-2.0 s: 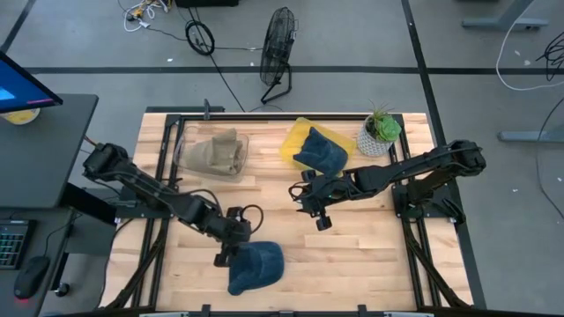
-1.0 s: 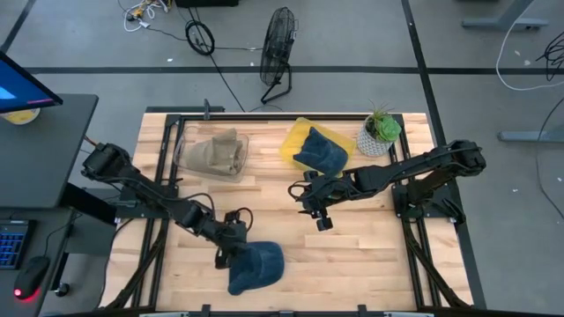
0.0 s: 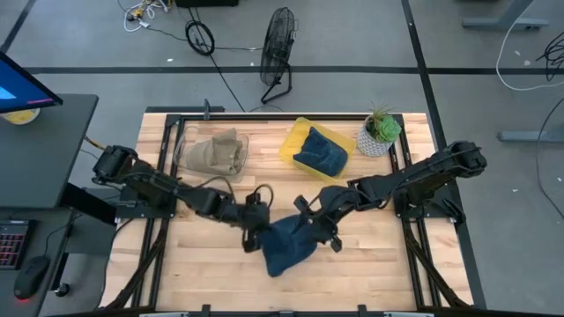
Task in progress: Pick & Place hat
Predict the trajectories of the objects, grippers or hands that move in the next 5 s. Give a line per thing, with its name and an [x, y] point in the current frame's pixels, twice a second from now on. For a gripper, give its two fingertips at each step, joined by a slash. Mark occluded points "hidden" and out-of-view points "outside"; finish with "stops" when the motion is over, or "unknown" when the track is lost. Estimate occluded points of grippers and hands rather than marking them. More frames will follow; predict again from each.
dark blue cap: [290, 244] [289, 230] [288, 215] [289, 209] [295, 206] [303, 195] [308, 178] [314, 160] [318, 149] stops
robot's left gripper: [271, 228]/[271, 229] [281, 206]/[281, 206] [274, 208]/[274, 209] [276, 209]/[276, 210] [279, 191]/[280, 198] [280, 183]/[282, 192] [281, 183]/[282, 192] [281, 183]/[282, 192] [279, 183]/[281, 192] [268, 175]/[269, 185] [227, 155]/[232, 166]
robot's right gripper: [299, 244]/[291, 234] [297, 240]/[287, 229] [298, 225]/[290, 219] [292, 220]/[292, 220] [294, 223]/[294, 223] [301, 197]/[301, 197] [306, 146]/[306, 146] [309, 150]/[309, 150] [312, 155]/[312, 148] [322, 162]/[324, 152] [346, 176]/[347, 165]

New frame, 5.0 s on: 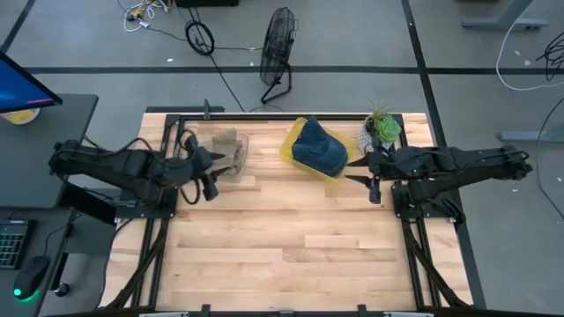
robot's left gripper: [227, 155]/[232, 166] [224, 172]/[227, 182] [213, 165]/[216, 175] [215, 168]/[218, 179] [220, 186]/[220, 197] stops
robot's right gripper: [346, 176]/[347, 165] [352, 178]/[353, 168] [367, 177]/[366, 167] [360, 187]/[359, 177] [358, 191]/[356, 182] [356, 193]/[355, 183] stops

